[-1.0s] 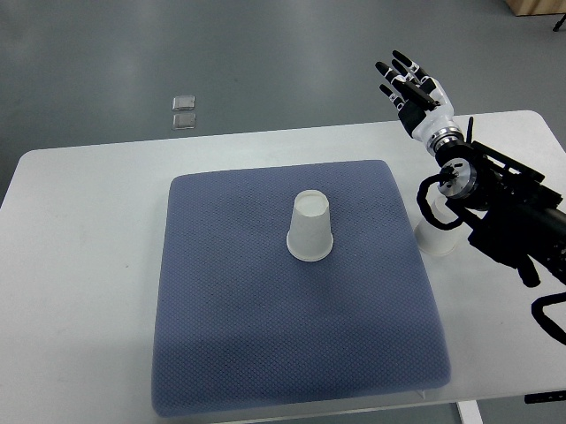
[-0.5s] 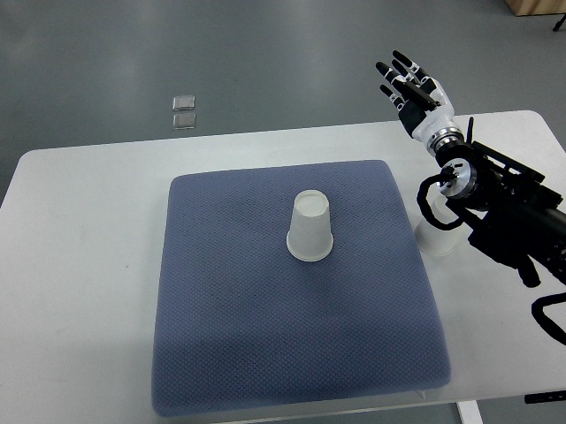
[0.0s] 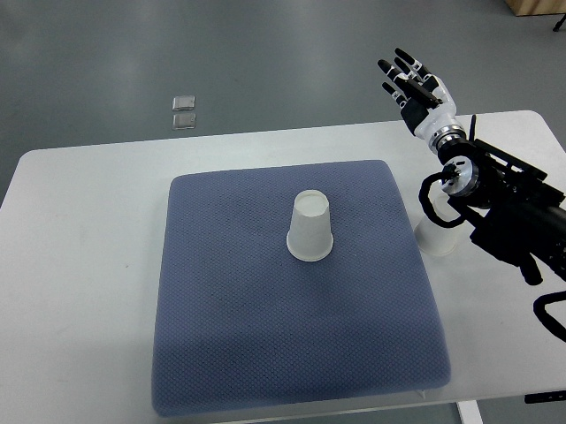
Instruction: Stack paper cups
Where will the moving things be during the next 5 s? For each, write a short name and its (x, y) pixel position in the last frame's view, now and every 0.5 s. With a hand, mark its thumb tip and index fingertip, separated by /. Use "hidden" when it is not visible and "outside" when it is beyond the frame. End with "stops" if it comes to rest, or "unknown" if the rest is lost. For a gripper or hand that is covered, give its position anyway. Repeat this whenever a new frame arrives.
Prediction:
black and white robot hand: (380, 62)/(397, 50) (420, 42)/(431, 17) (461, 123)/(442, 82) (473, 201)/(436, 175) (471, 221)/(437, 197) (456, 226)/(422, 200) (473, 211)/(440, 185) (465, 214)/(433, 189) (456, 225)/(424, 200) (450, 231)/(420, 207) (446, 229)/(421, 208)

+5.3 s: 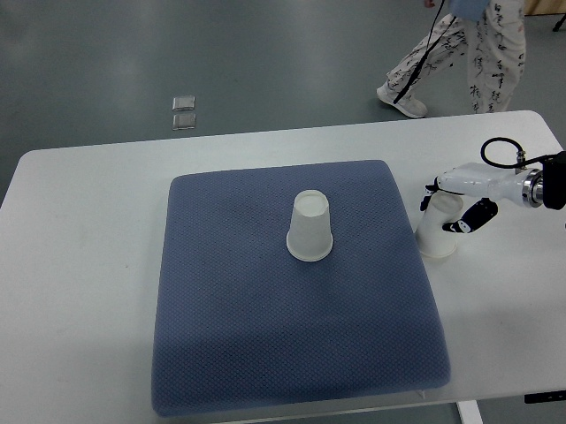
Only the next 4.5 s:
white paper cup: (439, 226) (431, 174) (396, 159) (343, 169) (313, 178) (318, 184) (317, 196) (312, 204) (309, 214) (308, 219)
black and white robot hand: (444, 228)/(422, 209) (438, 177)/(415, 157) (404, 161)/(379, 142) (353, 170)/(325, 152) (324, 178)/(294, 160) (328, 185)/(299, 167) (327, 197)/(300, 180) (329, 210)/(296, 187) (329, 197)/(289, 171) (323, 128)/(286, 93)

